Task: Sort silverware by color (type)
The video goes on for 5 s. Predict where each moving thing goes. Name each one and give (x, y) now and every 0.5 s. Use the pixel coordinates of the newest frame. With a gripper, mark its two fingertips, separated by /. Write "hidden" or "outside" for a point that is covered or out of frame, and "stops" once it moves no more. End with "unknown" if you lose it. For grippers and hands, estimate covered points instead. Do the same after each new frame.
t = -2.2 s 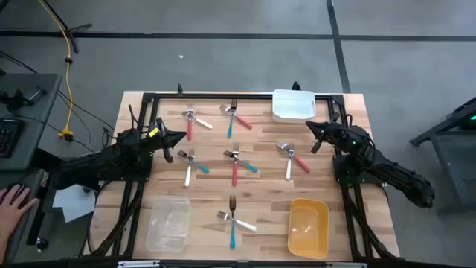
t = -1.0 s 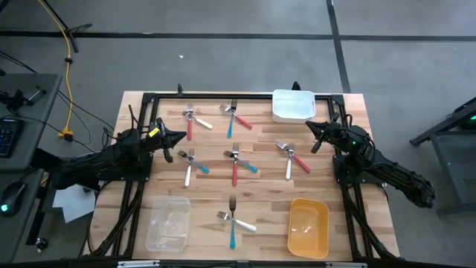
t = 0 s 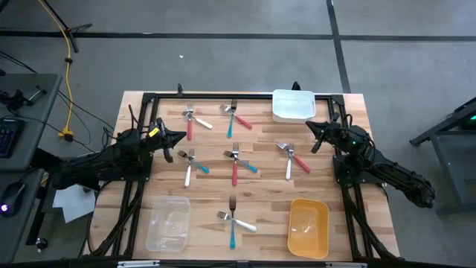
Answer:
robot's left gripper: (186, 133)/(186, 133) (185, 131)/(185, 131) (185, 131)/(185, 131) (185, 130)/(185, 130) (184, 128)/(184, 128) (183, 127)/(183, 127) (182, 125)/(182, 125) (184, 130)/(184, 130) stops
robot's right gripper: (306, 122)/(306, 122) (311, 114)/(311, 114) (307, 120)/(307, 120) (288, 125)/(290, 121) (263, 139)/(265, 132) (250, 154)/(253, 147) (238, 161)/(241, 154) stops

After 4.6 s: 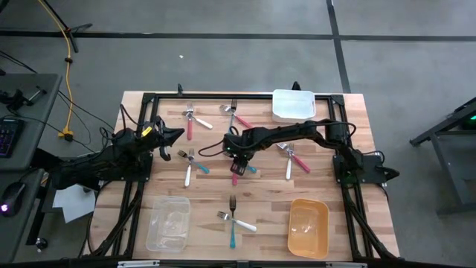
fork with blue handle: (239, 162) (242, 161) (245, 160) (255, 166) (274, 202) hidden (309, 230) (307, 230) (303, 229) stops
robot's right gripper: (238, 161)/(241, 157) (238, 163)/(242, 155) (242, 162)/(242, 160) (248, 163)/(248, 163) (267, 194)/(267, 194) (295, 227)/(295, 227) (304, 228)/(304, 228) (305, 225)/(305, 224) (307, 229)/(310, 228) (305, 221)/(308, 219) (280, 182)/(280, 182)

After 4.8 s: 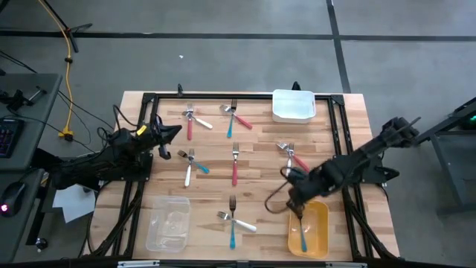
fork with pink handle: (237, 117) (237, 117) (237, 117) (237, 117) (237, 117) (237, 117) (235, 117) (219, 118) (219, 127) (218, 135) (219, 137)
robot's left gripper: (181, 126)/(181, 126) (185, 128)/(185, 128) (191, 130)/(191, 130) (194, 132)/(194, 132) (196, 135)/(196, 135) (196, 135)/(196, 135) (196, 134)/(196, 134) (199, 133)/(199, 133) (205, 130)/(206, 132) (221, 126)/(222, 132) (222, 130)/(222, 137)
robot's right gripper: (296, 194)/(296, 194) (256, 166)/(256, 166) (239, 141)/(239, 141) (242, 127)/(245, 122) (245, 126)/(249, 122) (248, 127)/(249, 125) (245, 126)/(247, 124) (232, 128)/(234, 126) (228, 137)/(229, 135) (225, 147)/(225, 144) (225, 148)/(225, 145)

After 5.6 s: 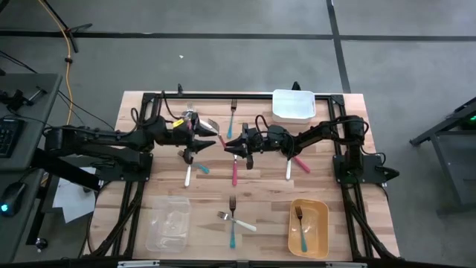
fork with pink handle: (219, 136) (219, 136) (219, 136) (214, 141) (208, 147) (193, 186) (168, 226) stops
robot's left gripper: (217, 134)/(216, 141) (222, 130)/(222, 137) (226, 133)/(225, 137) (225, 136)/(225, 137) (216, 147)/(216, 147) (203, 183)/(203, 183) (178, 218)/(179, 219) (175, 215)/(176, 215) (175, 216)/(175, 216) (171, 219)/(175, 222) (194, 198)/(195, 198)
robot's right gripper: (225, 148)/(225, 145) (225, 148)/(225, 145) (225, 149)/(225, 146) (225, 151)/(225, 144) (232, 147)/(232, 143) (246, 137)/(246, 136) (247, 138)/(247, 138) (247, 137)/(247, 137) (247, 137)/(247, 137) (247, 131)/(247, 131) (245, 129)/(245, 129)

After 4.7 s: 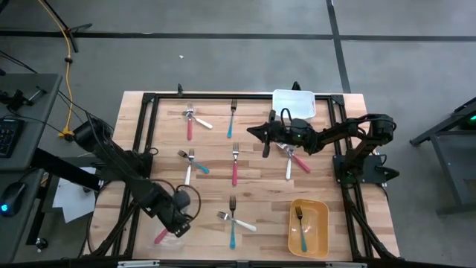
fork with white handle: (197, 120) (197, 120) (197, 120) (197, 120) (197, 120) (198, 122) (199, 128) (200, 137) (200, 140) (199, 142) (203, 140)
robot's left gripper: (180, 217)/(182, 220) (199, 182)/(199, 182) (204, 154)/(204, 155) (206, 127)/(206, 131) (204, 121)/(203, 127) (202, 119)/(201, 125) (204, 125)/(204, 126) (208, 128)/(208, 128) (191, 134)/(189, 139) (196, 135)/(194, 140) (196, 139)/(196, 140)

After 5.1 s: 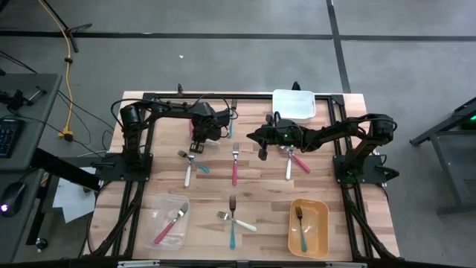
fork with white handle: (205, 140) hidden (226, 133) (237, 134) (243, 129) (266, 111) (293, 105) (294, 110) stops
robot's left gripper: (199, 139)/(199, 139) (217, 138)/(217, 138) (232, 138)/(232, 138) (237, 141)/(237, 141) (238, 138)/(238, 140) (240, 127)/(240, 130) (236, 121)/(236, 124) (233, 123)/(233, 125) (232, 122)/(233, 125) (232, 123)/(233, 125) (234, 128)/(234, 130)
robot's right gripper: (246, 136)/(247, 136) (246, 134)/(246, 134) (238, 137)/(240, 129) (233, 135)/(234, 129) (234, 132)/(234, 131) (261, 106)/(262, 106) (285, 97)/(285, 96) (285, 105)/(285, 103) (286, 103)/(288, 99) (271, 92)/(272, 91) (260, 123)/(260, 123)

